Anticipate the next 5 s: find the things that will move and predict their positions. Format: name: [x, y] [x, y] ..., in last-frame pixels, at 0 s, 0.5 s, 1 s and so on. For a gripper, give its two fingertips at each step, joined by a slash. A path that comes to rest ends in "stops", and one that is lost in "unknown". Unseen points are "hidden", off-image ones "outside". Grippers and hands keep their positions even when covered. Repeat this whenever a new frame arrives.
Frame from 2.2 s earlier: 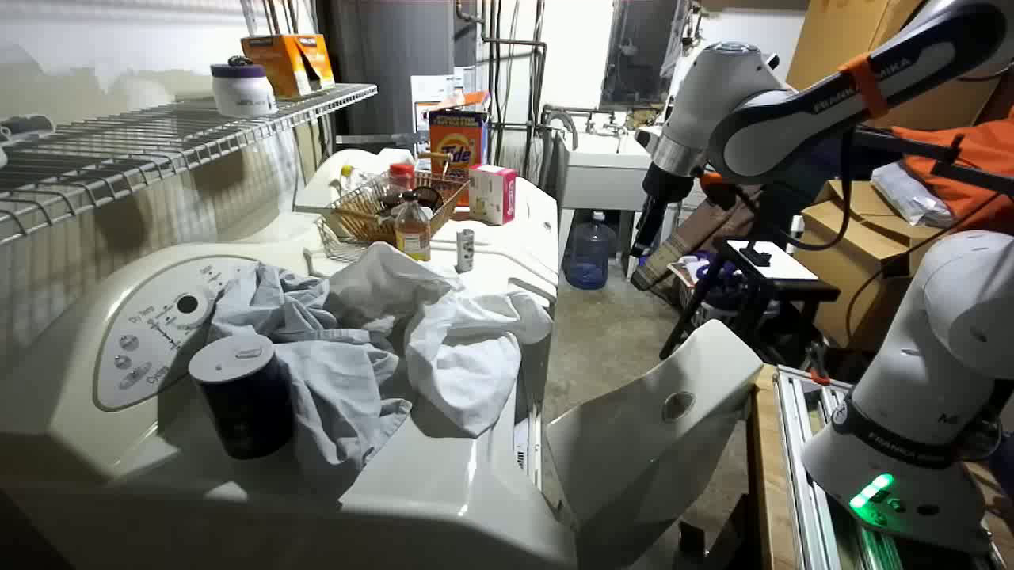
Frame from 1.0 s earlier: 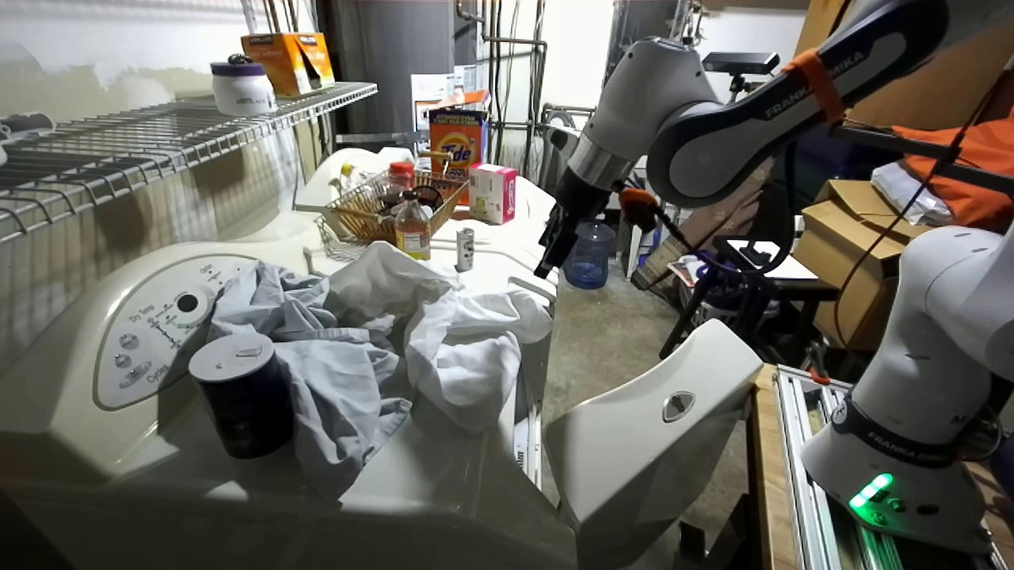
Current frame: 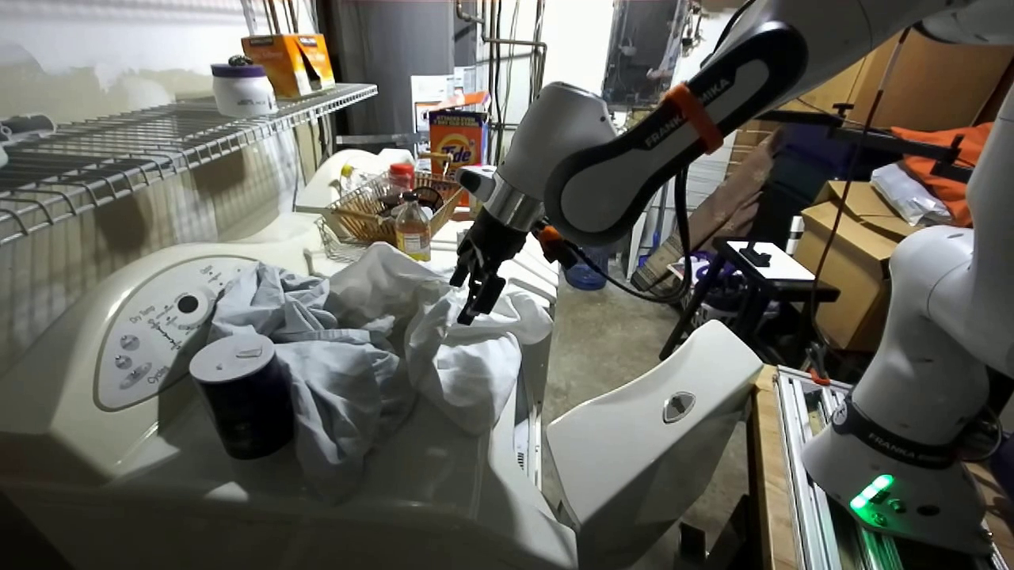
white cloth: [444, 323] [443, 321] [442, 320] [442, 321] [442, 321] [441, 320] [436, 315] [430, 284] [410, 221] [362, 144] [336, 166]
gripper: [455, 285]/[462, 320] [453, 239]/[455, 276] [443, 258]/[443, 277] [431, 264]/[432, 294] [438, 256]/[438, 292] [433, 276]/[433, 295] [428, 260]/[428, 261] [399, 152]/[399, 153] outside outside outside

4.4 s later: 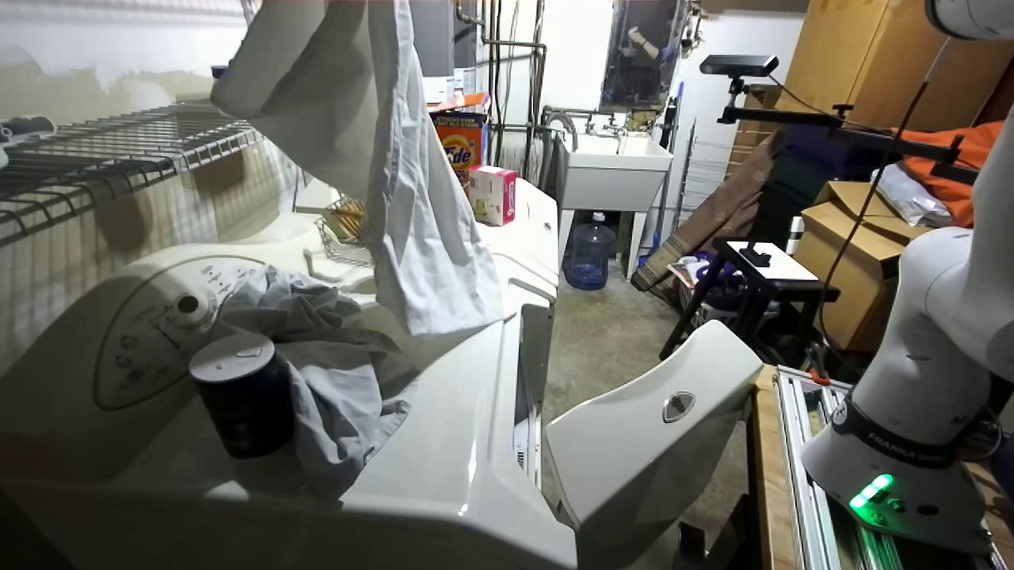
white cloth: [368, 139] [341, 162] [314, 185] [297, 215] [316, 278] [328, 320] stops
gripper: outside outside outside outside outside outside [434, 27]/[404, 30] [539, 107]/[513, 121] [568, 140]/[542, 155] [550, 202]/[526, 206] [539, 249]/[520, 259]

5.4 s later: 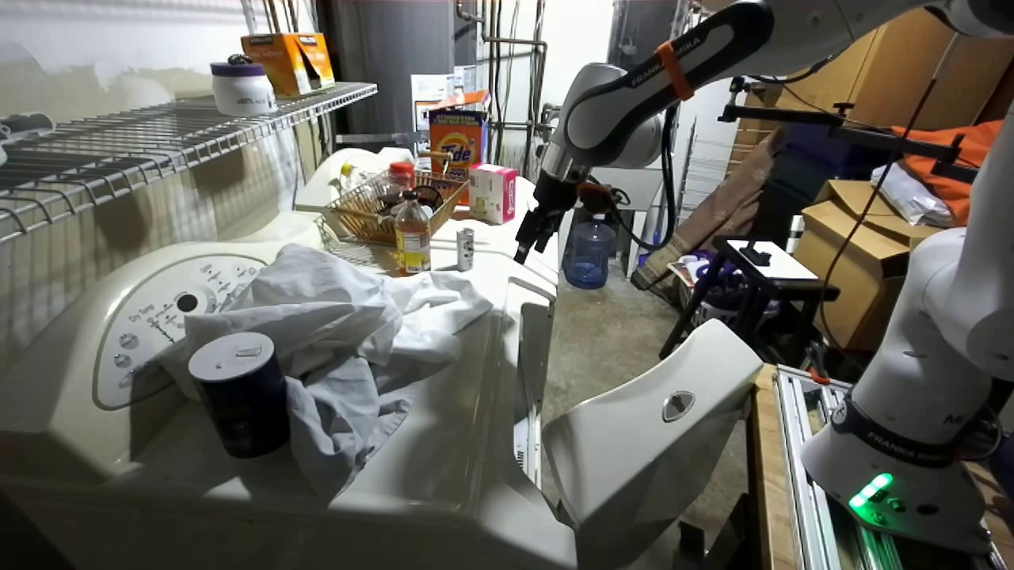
white cloth: [328, 320] [328, 320] [328, 320] [328, 320] [328, 320] [337, 317] [371, 304] [400, 296] [420, 287] stops
gripper: [538, 252]/[520, 262] [524, 272]/[505, 280] [505, 282]/[486, 289] [497, 289]/[486, 292] [487, 291]/[485, 291] [489, 272]/[488, 272] [521, 202]/[520, 201] [567, 173]/[566, 172] [571, 163]/[570, 161] [540, 138]/[539, 136] [534, 133]/[533, 131]

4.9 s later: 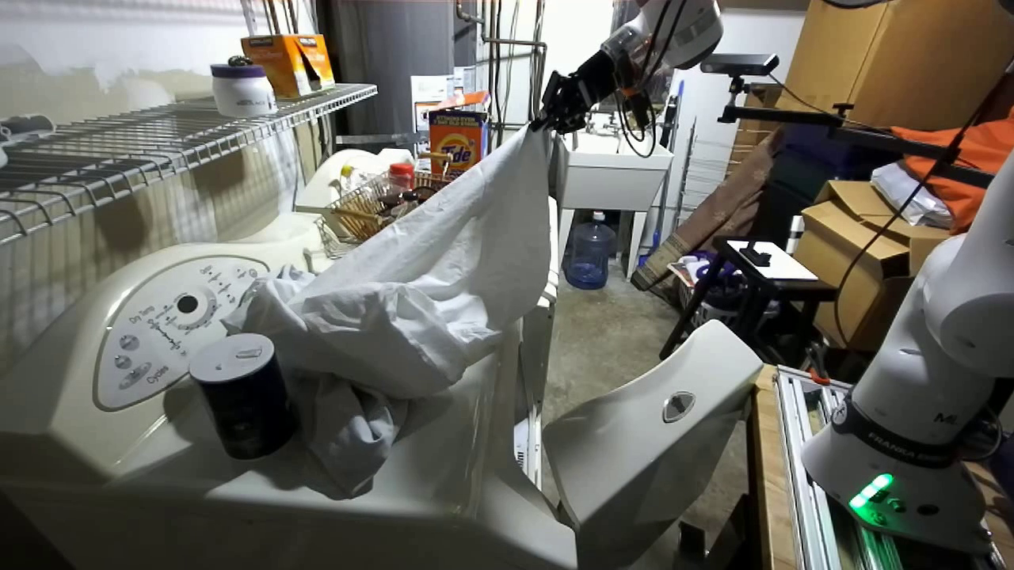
white cloth: [425, 282] [428, 284] [430, 283] [421, 272] [399, 295] [386, 317] [380, 330] stops
gripper: [534, 133]/[533, 132] [535, 132]/[534, 130] [513, 115]/[512, 113] [420, 66]/[418, 63] [309, 102]/[307, 98] [257, 175]/[254, 172] [245, 252]/[241, 250] [248, 273]/[245, 271] [261, 311]/[250, 309] [268, 260]/[225, 251] [353, 231]/[292, 224]

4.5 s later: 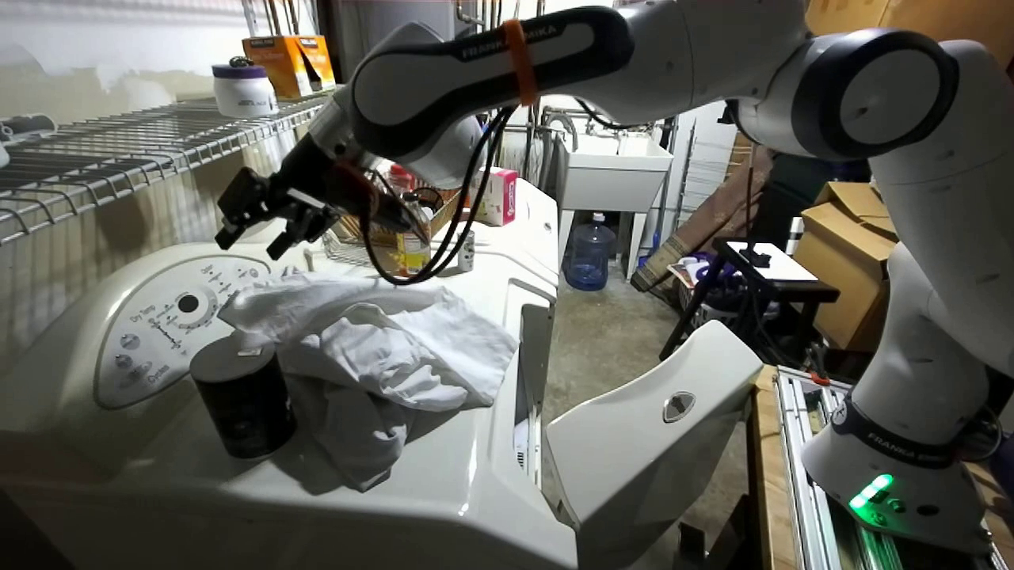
gripper: [269, 255]/[224, 245] [361, 232]/[301, 225] [451, 259]/[402, 269] [475, 298]/[429, 316] [513, 334]/[475, 359] [501, 360]/[471, 389] [481, 374]/[459, 412] [467, 387]/[456, 409] [453, 373]/[435, 400] [445, 390]/[439, 398] [431, 349]/[429, 350]

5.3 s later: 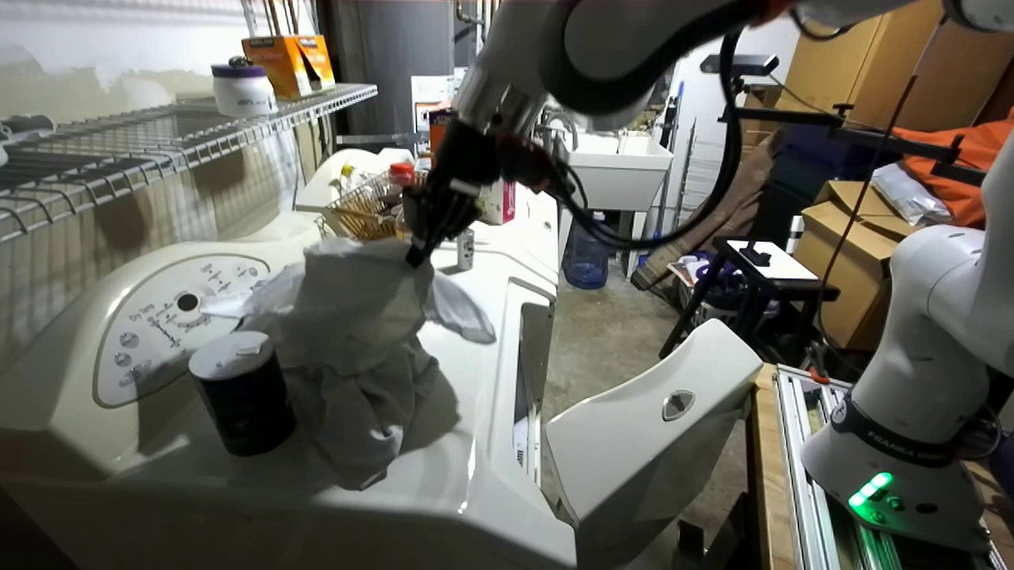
white cloth: [357, 302] [376, 234] [471, 189] [486, 216] [471, 270] [454, 290] [447, 297] [444, 302] [452, 313] [461, 323] [465, 325]
gripper: [416, 268]/[414, 268] [419, 129]/[418, 127] [483, 30]/[482, 28] [506, 40]/[505, 38] [466, 136]/[465, 134] [419, 193]/[418, 192] [384, 197]/[383, 194] [398, 197]/[398, 195] [433, 224]/[433, 223] [459, 266]/[458, 265] [474, 285]/[473, 284]

